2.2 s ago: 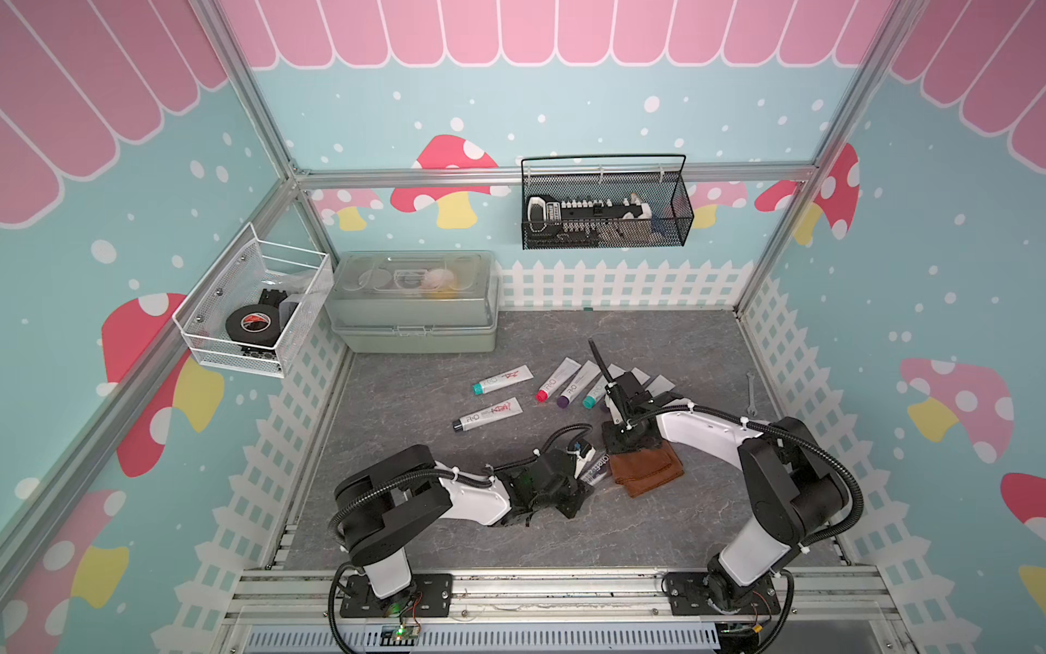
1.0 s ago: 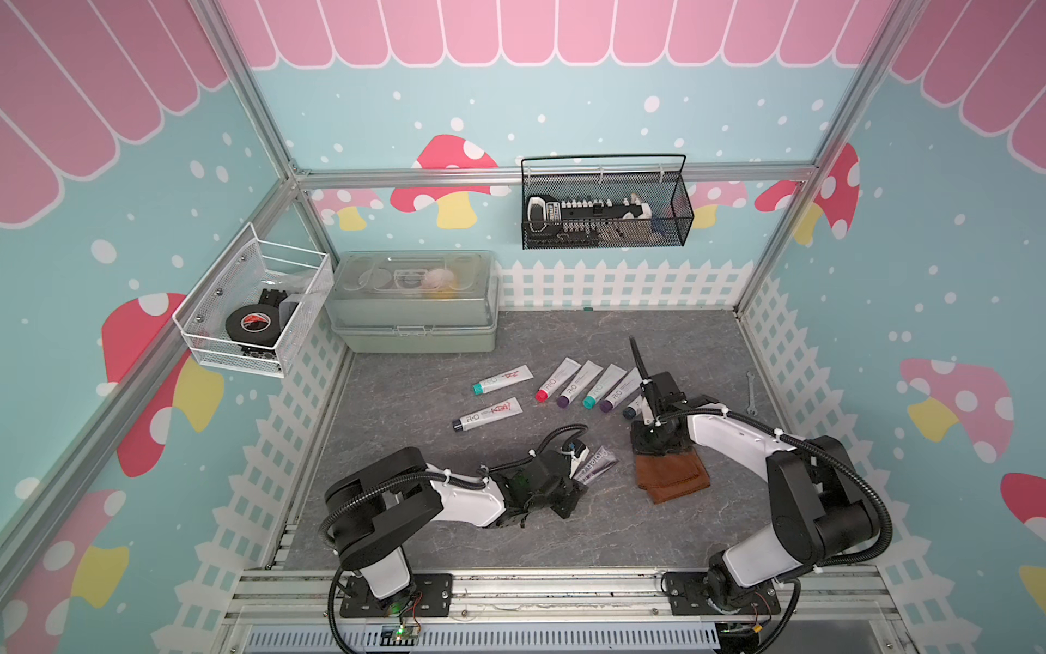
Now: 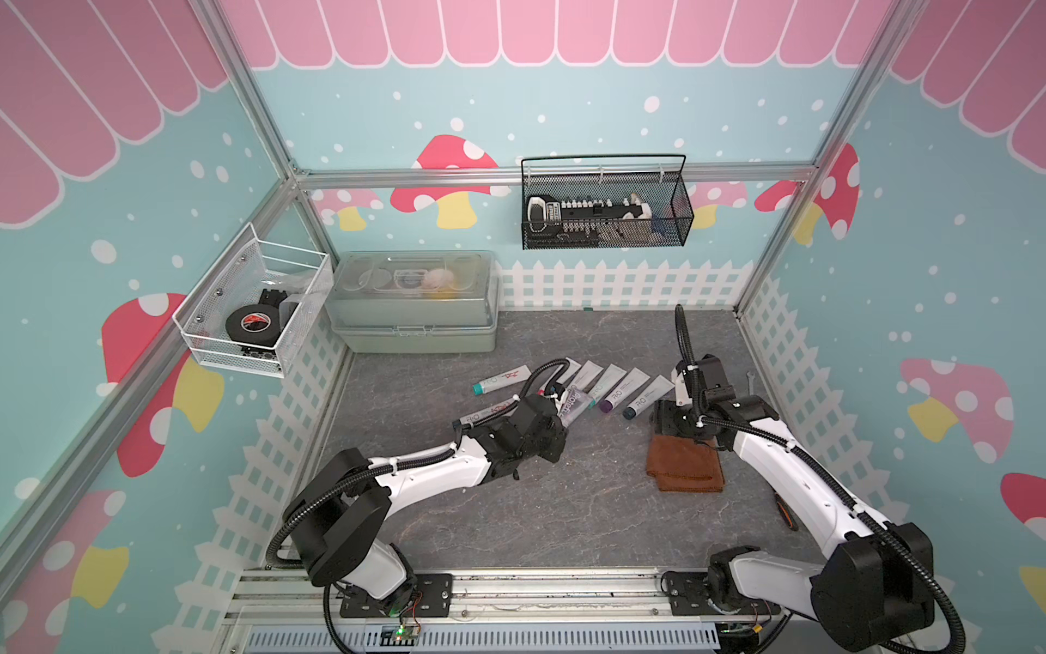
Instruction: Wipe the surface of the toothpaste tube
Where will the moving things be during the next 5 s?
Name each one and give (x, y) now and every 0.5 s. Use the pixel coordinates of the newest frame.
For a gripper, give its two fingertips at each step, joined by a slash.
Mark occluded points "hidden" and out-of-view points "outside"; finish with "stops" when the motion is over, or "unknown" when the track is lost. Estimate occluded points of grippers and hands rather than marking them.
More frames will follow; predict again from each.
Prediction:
purple patterned toothpaste tube: (565, 414) (540, 370) (535, 376) stops
white toothpaste tube with teal cap: (502, 381) hidden hidden hidden (502, 381) (502, 382) (497, 381) (499, 379) (527, 404) (572, 446) (591, 477)
robot's left gripper: (554, 426)/(566, 431) (533, 376)/(544, 379) (525, 380)/(536, 383) (519, 380)/(541, 387) (488, 366)/(512, 370) (486, 377)/(509, 382) (488, 382)/(500, 384) (489, 385)/(494, 386) (525, 377)/(531, 378) (569, 444)/(575, 448) (570, 476)/(586, 490)

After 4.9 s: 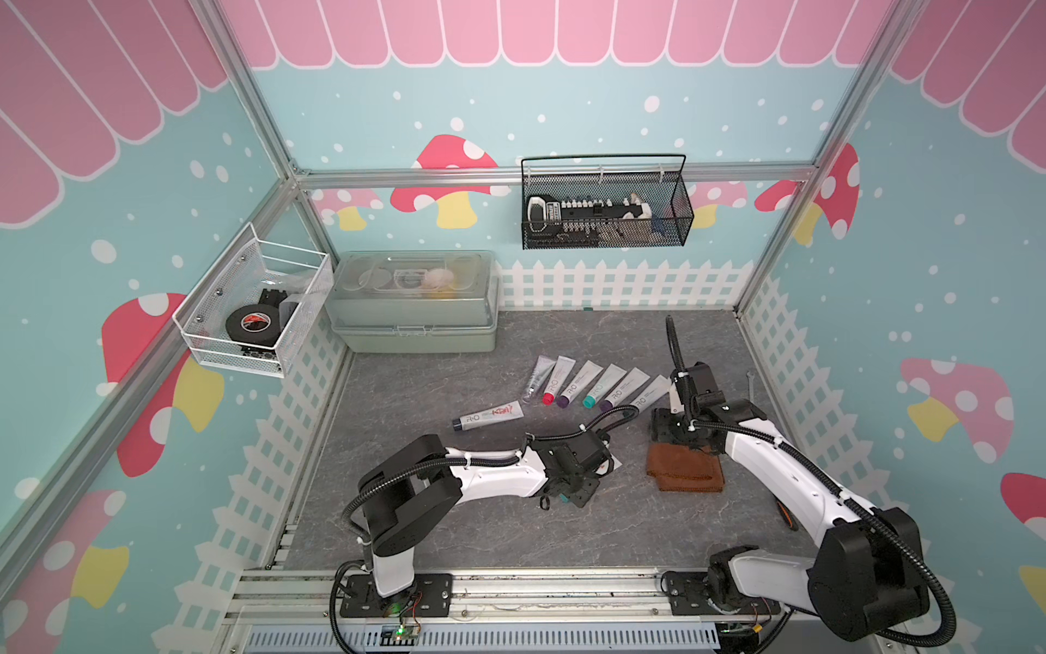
brown cloth: (685, 464) (684, 464) (683, 461) (676, 465) (647, 482) (650, 482) (654, 483) (644, 487) (662, 486) (638, 490) (654, 483)
robot's right gripper: (650, 429)/(675, 431) (647, 437)/(670, 440) (646, 432)/(661, 433) (647, 437)/(650, 437) (606, 466)/(609, 466) (624, 457)/(626, 457) (610, 464)/(612, 464) (615, 465)/(618, 464) (624, 461)/(627, 461) (602, 472)/(604, 471) (627, 459)/(630, 459)

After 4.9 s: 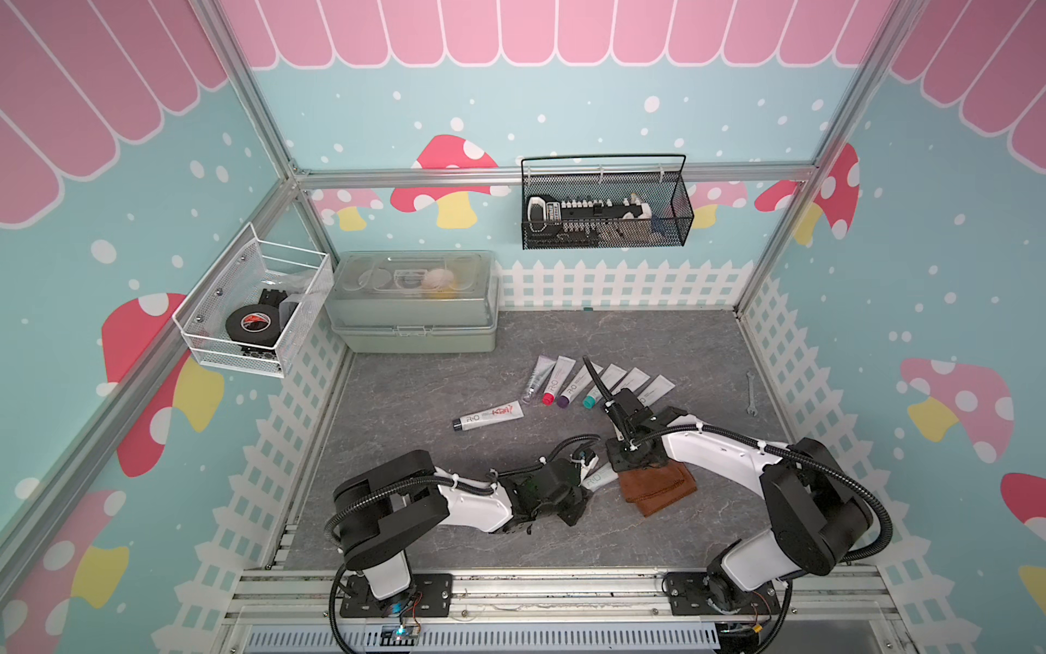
robot's right gripper: (622, 460)/(625, 459) (612, 465)/(615, 465) (616, 464)/(618, 464) (628, 458)/(630, 458) (600, 475)/(602, 475) (622, 459)/(624, 458) (615, 468)/(617, 468) (618, 462)/(620, 461) (629, 455)/(632, 455) (606, 466)/(608, 466) (630, 454)/(632, 453)

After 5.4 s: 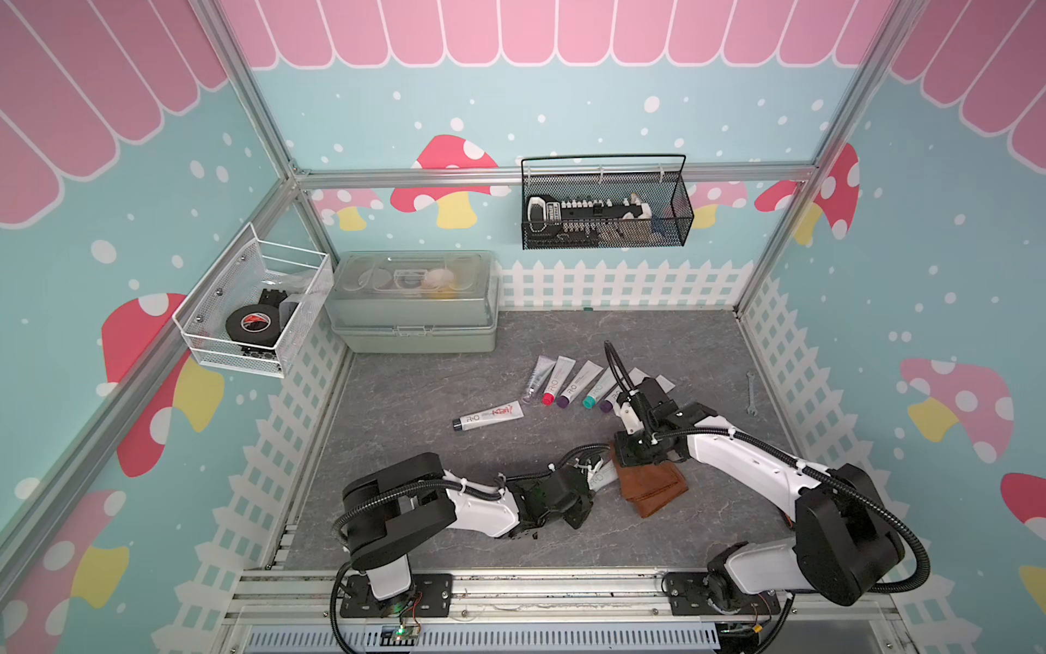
brown cloth: (649, 481) (667, 476) (677, 471) stops
white toothpaste tube with teal cap: (600, 477) (595, 470) (576, 428) (548, 380) (530, 366) (519, 368) stops
white toothpaste tube with navy cap: (487, 415) (487, 415) (487, 415) (487, 415) (487, 415) (487, 415) (487, 416) (488, 429) (502, 444) (537, 460) (579, 476)
robot's left gripper: (584, 488)/(592, 495) (575, 482)/(583, 488) (555, 459)/(564, 465) (536, 383)/(546, 386) (507, 378)/(516, 378) (498, 377)/(518, 379) (488, 394)/(513, 394) (485, 418)/(510, 418) (504, 438)/(512, 439) (541, 474)/(547, 477) (576, 471)/(592, 484)
robot's right gripper: (616, 457)/(619, 457) (628, 455)/(631, 454) (640, 433)/(664, 433) (644, 430)/(669, 431) (643, 437)/(667, 438) (639, 437)/(663, 437) (637, 437)/(661, 437) (635, 435)/(658, 435) (635, 434)/(659, 434) (636, 437)/(660, 437) (644, 447)/(666, 446)

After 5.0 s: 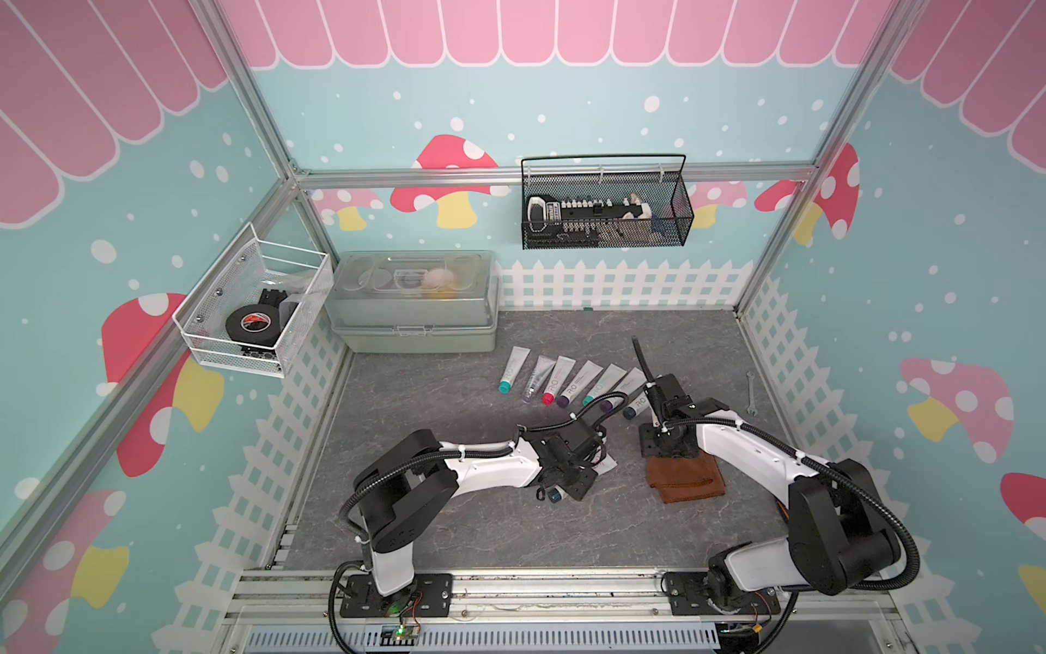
brown cloth: (685, 473) (681, 471) (663, 473) (640, 481) (644, 483) (659, 479) (637, 486) (649, 473) (639, 478) (646, 471) (644, 471)
robot's left gripper: (574, 472)/(590, 485) (554, 486)/(569, 499) (565, 492)/(574, 499) (582, 494)/(590, 501) (581, 491)/(589, 498) stops
robot's right gripper: (644, 447)/(666, 447) (646, 445)/(656, 445) (632, 444)/(635, 444) (606, 459)/(609, 459) (608, 462)/(611, 461) (622, 458)/(625, 458) (602, 467)/(605, 467) (616, 453)/(618, 453) (609, 457)/(612, 456) (608, 453)/(610, 453) (629, 450)/(631, 449)

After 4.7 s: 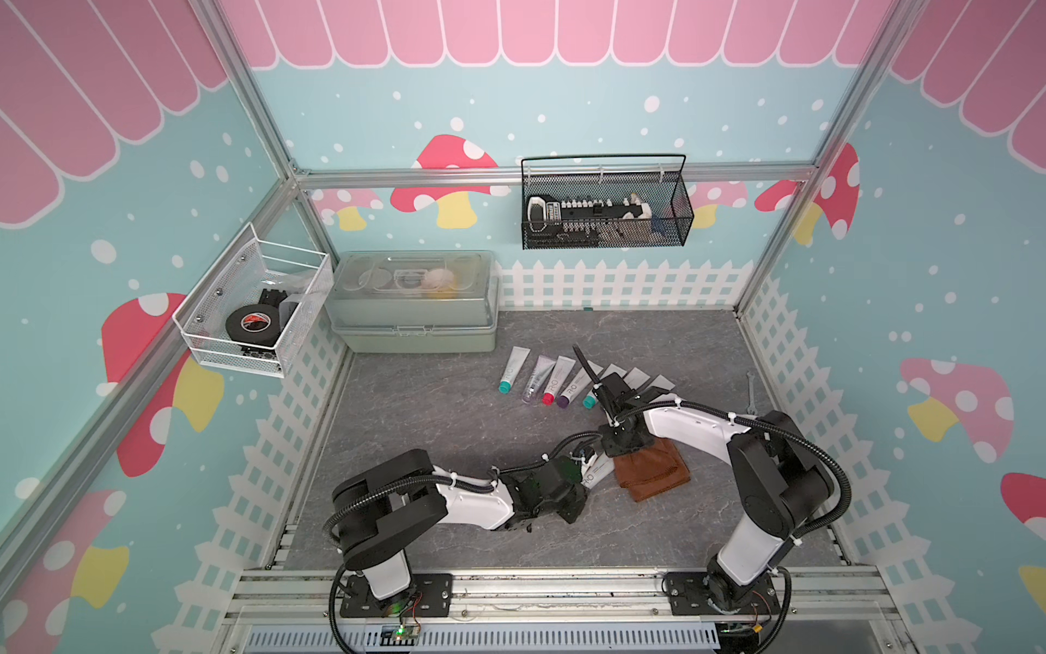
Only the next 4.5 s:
robot's right gripper: (619, 447)/(621, 447) (613, 450)/(615, 449) (604, 450)/(606, 450) (628, 450)/(630, 449) (604, 459)/(606, 459) (629, 449)/(631, 449) (605, 457)/(608, 457) (611, 455)/(613, 454) (631, 452)/(633, 452) (601, 466)/(603, 465)

